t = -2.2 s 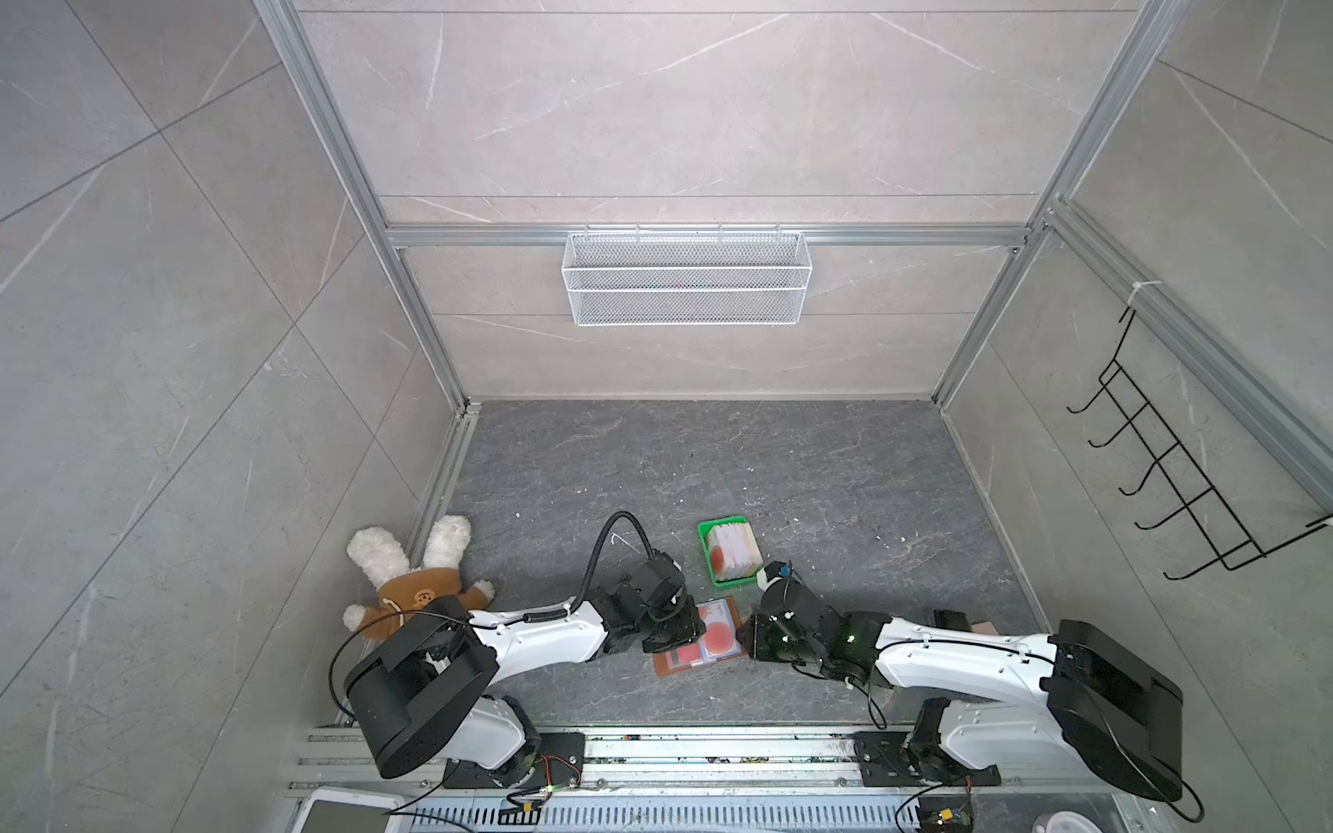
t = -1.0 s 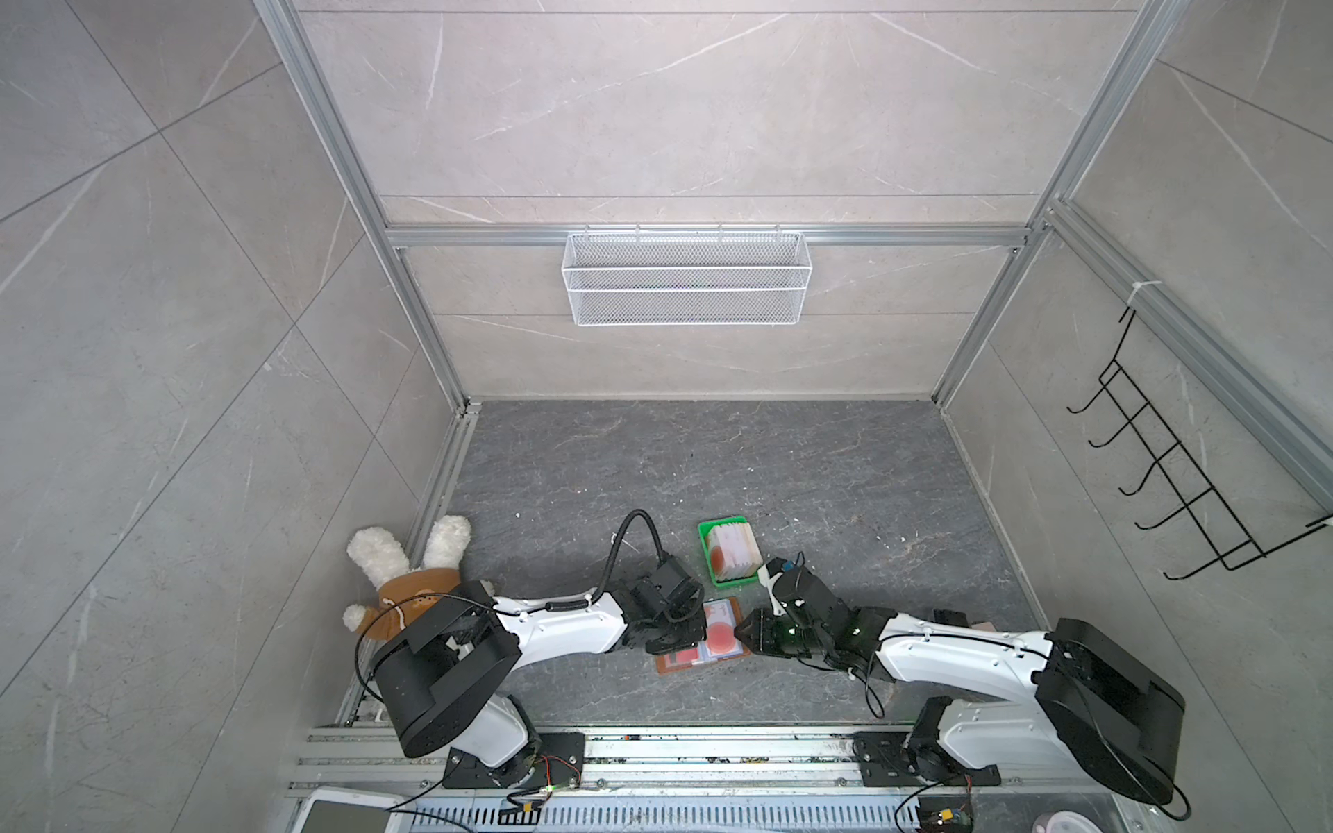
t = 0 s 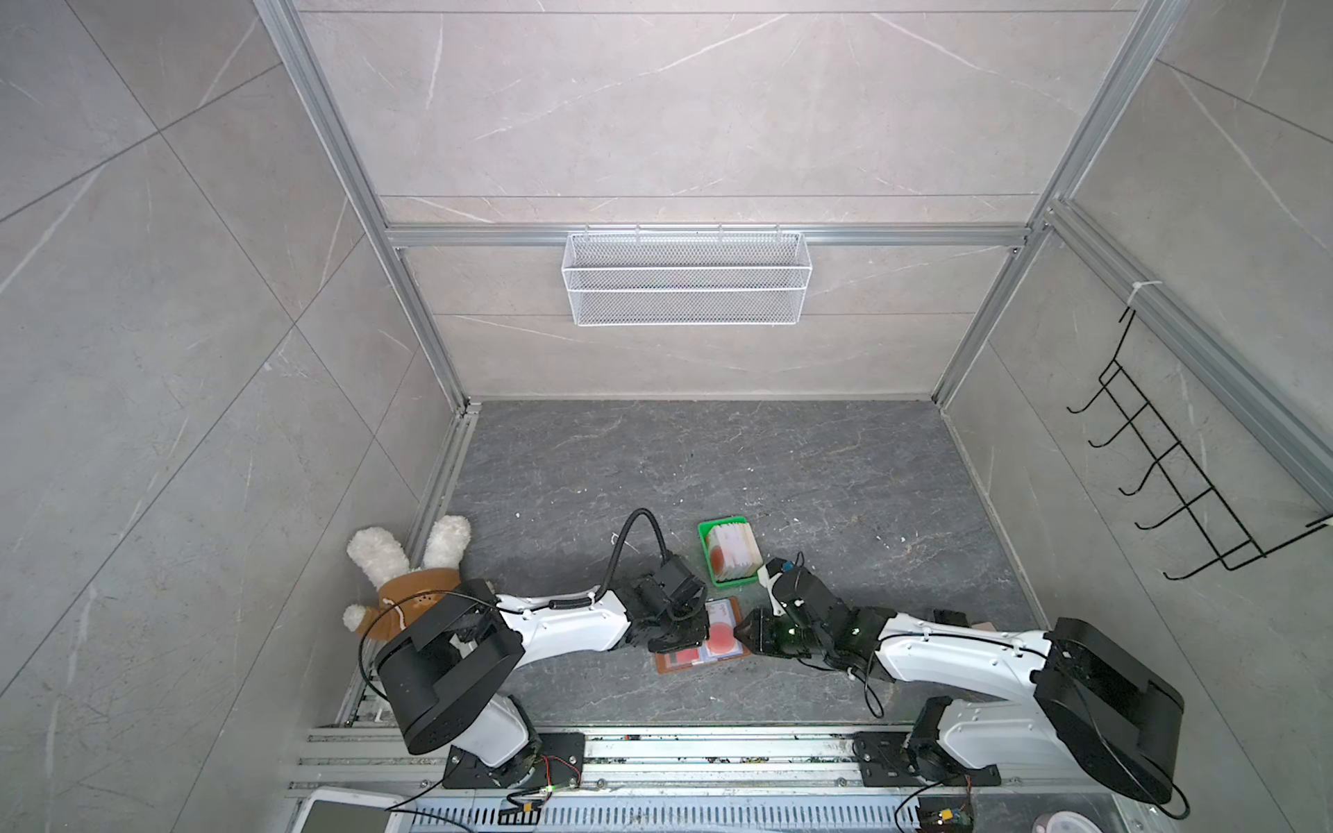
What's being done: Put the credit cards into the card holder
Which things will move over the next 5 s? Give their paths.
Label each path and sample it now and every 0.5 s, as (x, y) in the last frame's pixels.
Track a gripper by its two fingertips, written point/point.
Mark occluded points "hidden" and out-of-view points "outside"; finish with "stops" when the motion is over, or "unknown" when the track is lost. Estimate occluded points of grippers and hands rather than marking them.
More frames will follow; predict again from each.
red and white credit card: (719, 629) (719, 629) (719, 629) (719, 628) (716, 627) (701, 630) (684, 633) (677, 634) stops
left gripper: (708, 635)/(704, 627) (708, 635)/(704, 627) (707, 636)/(703, 628) (704, 640)/(699, 631) (700, 643)/(696, 634) (690, 649)/(688, 638) (679, 653)/(679, 641) (671, 653)/(672, 641) (664, 652)/(666, 640) stops
right gripper: (733, 637)/(733, 629) (729, 635)/(729, 629) (728, 638)/(728, 631) (724, 639)/(724, 633) (719, 637)/(719, 631) (701, 639)/(701, 632) (686, 643)/(686, 635) (680, 647)/(680, 638) (676, 651)/(676, 641) (685, 648)/(685, 638) (698, 644)/(698, 634)

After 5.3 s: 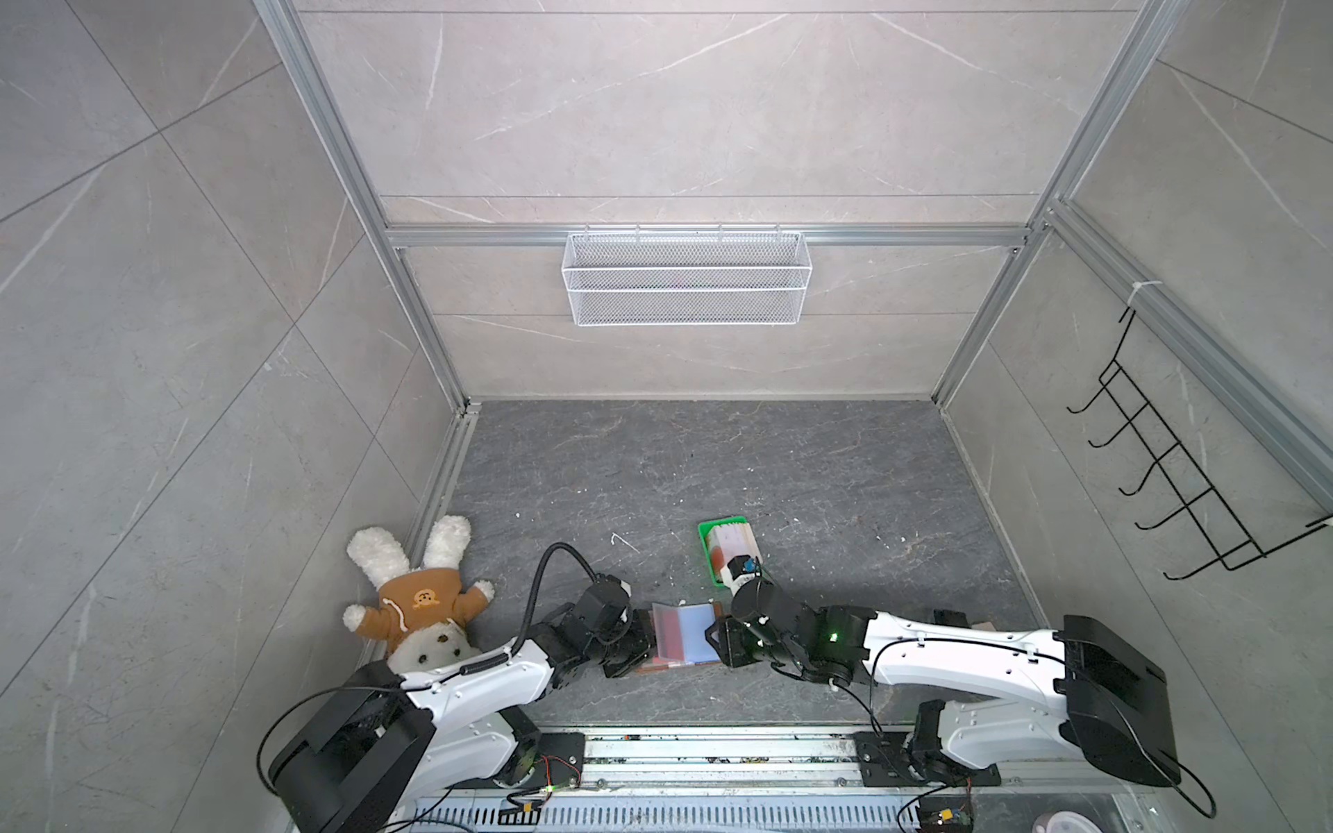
left gripper: (652, 652)/(652, 639) (635, 625)/(637, 614) (656, 598)/(654, 587) (679, 566)/(677, 556) (700, 552)/(698, 544) (711, 546)/(709, 538) stops
right gripper: (706, 641)/(706, 631) (731, 639)/(731, 627) (737, 619)/(735, 604) (741, 584)/(739, 565) (729, 568)/(729, 547) (722, 561)/(722, 540) (719, 562)/(717, 541) (719, 562)/(716, 541) (719, 562)/(716, 541) (724, 559)/(721, 538) (730, 555)/(728, 536)

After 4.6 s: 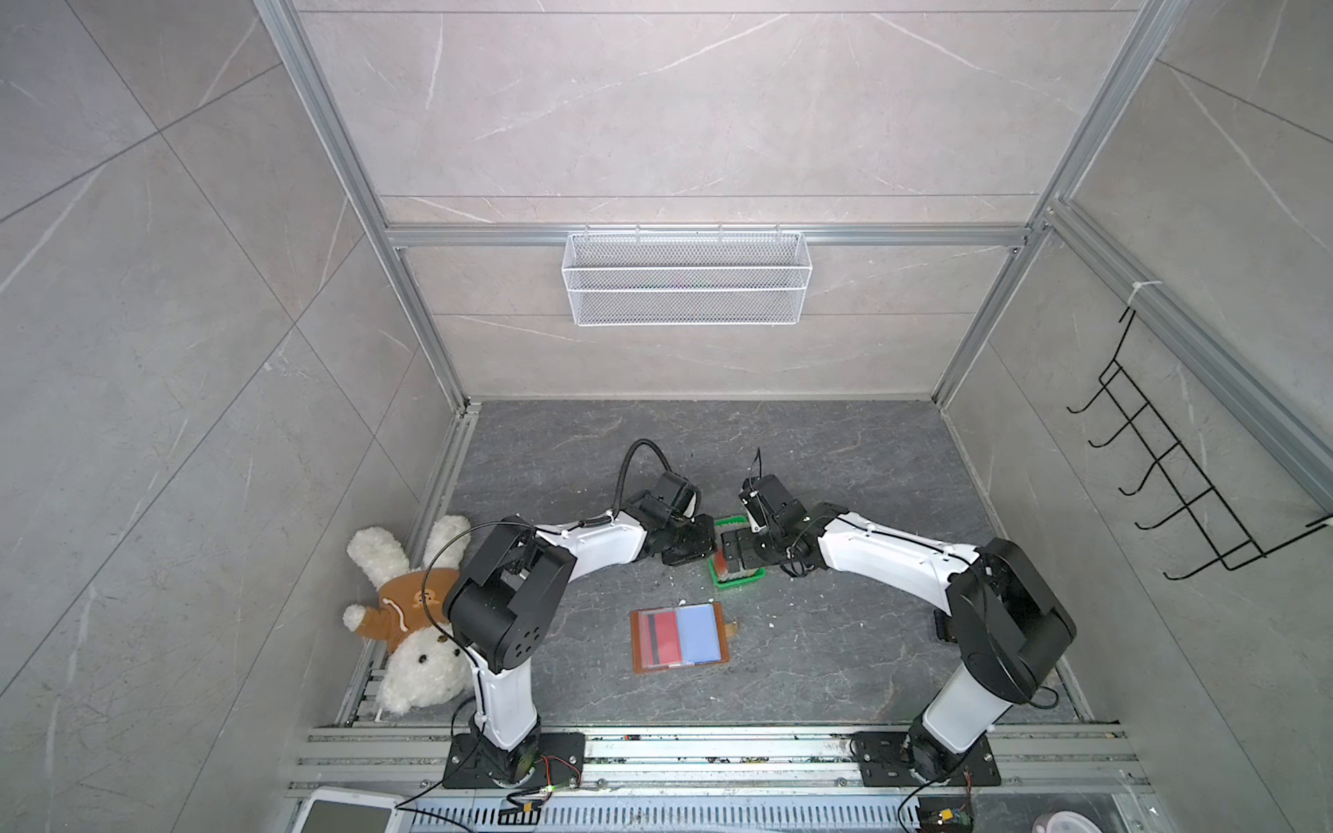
red and white credit card: (733, 548) (733, 548) (733, 548) (731, 549) (728, 548) (732, 546) (742, 569) (727, 583) stops
left gripper: (714, 546)/(712, 537) (714, 546)/(712, 537) (714, 546)/(712, 537) (714, 546)/(712, 537) (713, 546)/(711, 537) (701, 567)/(697, 557) (694, 600)/(689, 591) (704, 608)/(700, 600) (716, 614)/(712, 602) (725, 604)/(723, 594) (723, 598)/(721, 591)
right gripper: (725, 558)/(723, 537) (731, 554)/(729, 535) (731, 552)/(729, 544) (729, 555)/(727, 547) (732, 553)/(732, 546) (746, 555)/(746, 549) (756, 583)/(756, 577) (742, 600)/(742, 594) (739, 598)/(739, 591) (737, 594)/(739, 585) (744, 604)/(746, 591)

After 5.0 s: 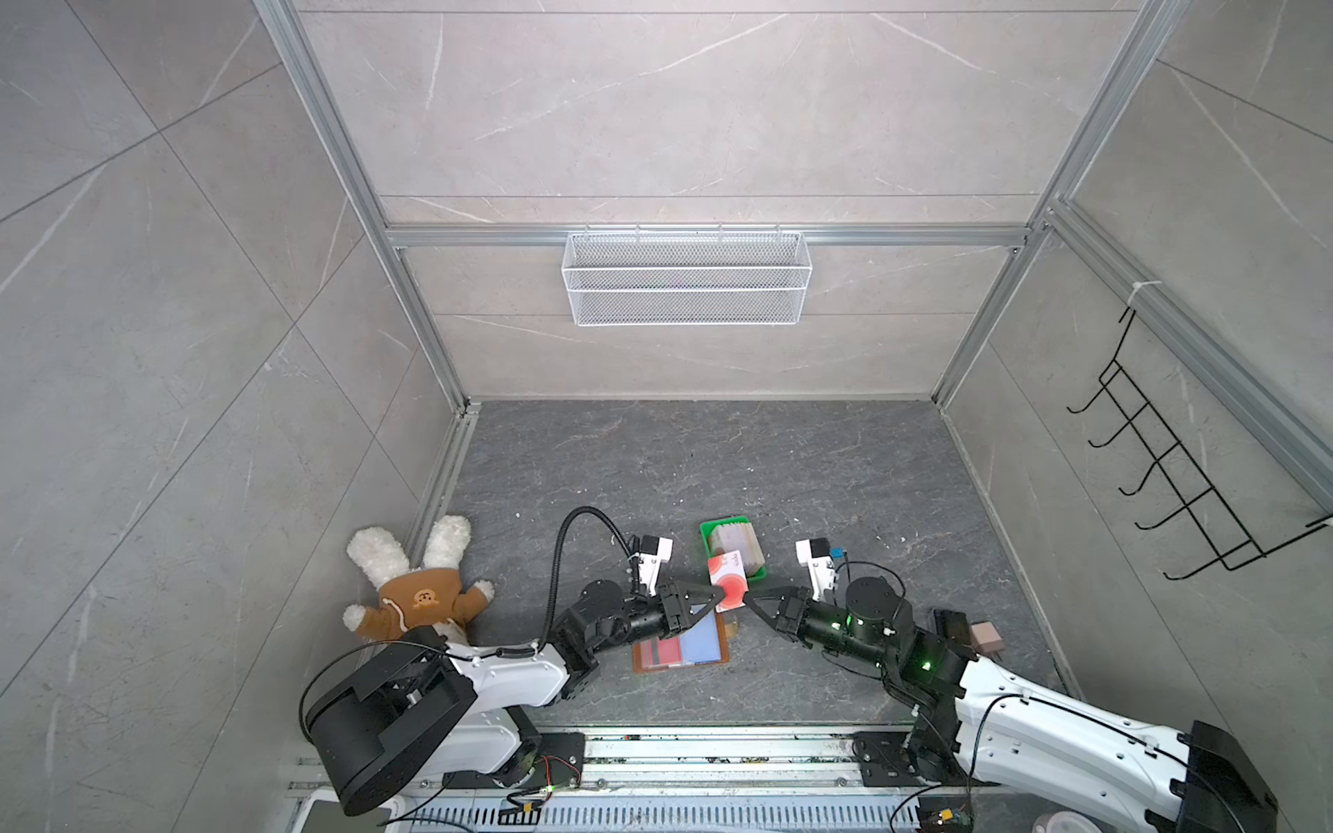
red and white credit card: (727, 581) (725, 585) (705, 603) (674, 624) (659, 630) (654, 627) (661, 627) (667, 631) stops
left gripper: (723, 598)/(721, 591) (721, 600)/(719, 594) (702, 617)/(700, 611) (674, 636)/(671, 630) (659, 641)/(657, 634) (654, 637)/(651, 631) (661, 637)/(659, 631) (667, 640)/(665, 634) stops
right gripper: (744, 604)/(746, 591) (744, 610)/(748, 598) (737, 627)/(743, 617) (737, 639)/(739, 628) (736, 646)/(738, 636) (729, 648)/(731, 638) stops

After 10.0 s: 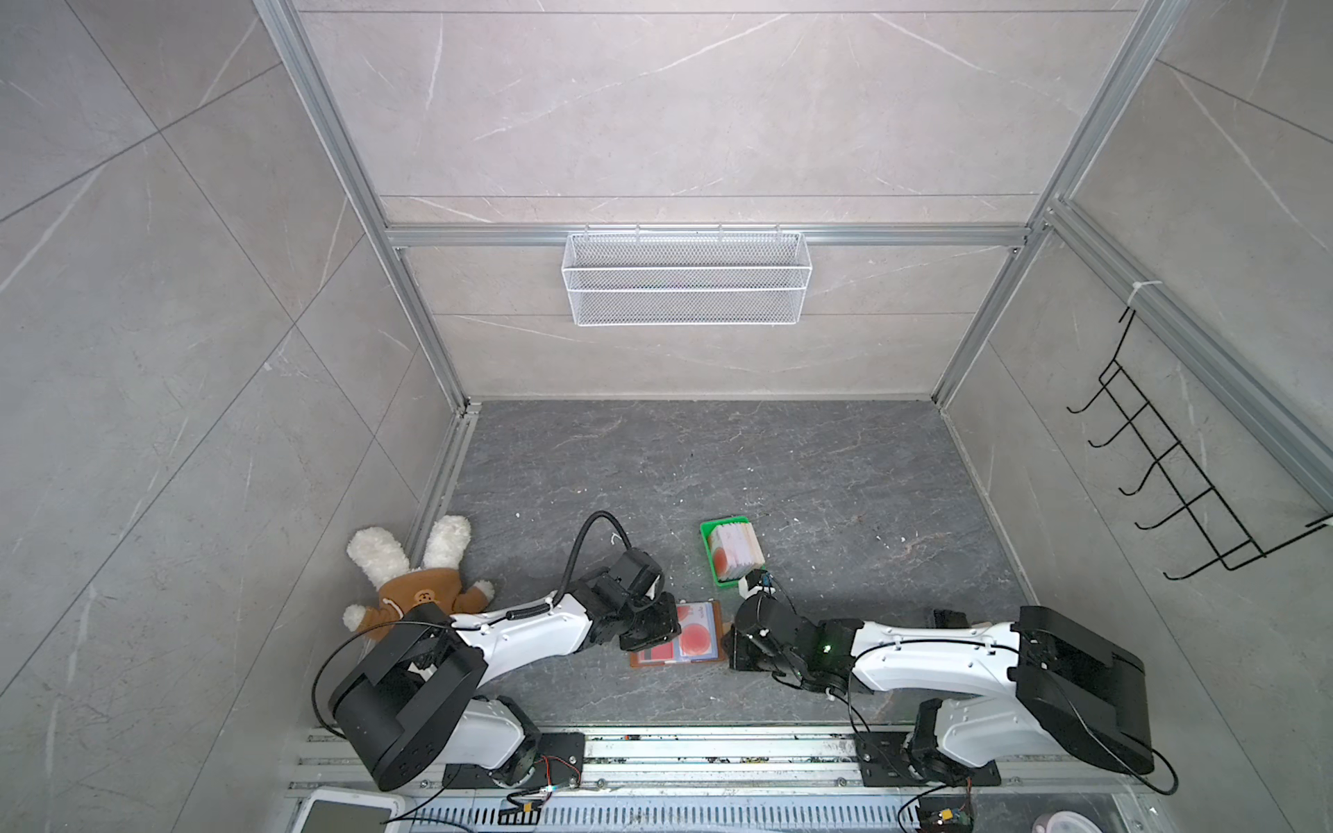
red and white credit card: (696, 631) (696, 631) (696, 631) (695, 629) (691, 629) (669, 631) stops
left gripper: (679, 635)/(677, 629) (679, 635)/(677, 629) (679, 635)/(677, 629) (679, 635)/(676, 629) (674, 632)/(672, 626) (652, 612)/(652, 602) (646, 616)/(646, 606) (651, 620)/(651, 611) (665, 606)/(664, 596) (687, 569)/(685, 560) (698, 552)/(696, 544)
right gripper: (723, 646)/(725, 635) (710, 633)/(712, 625) (702, 635)/(704, 627) (699, 635)/(701, 629) (692, 634)/(694, 626) (669, 625)/(671, 619) (660, 638)/(662, 629) (691, 636)/(692, 626) (714, 621)/(713, 609) (733, 585)/(731, 569) (729, 564)/(727, 544)

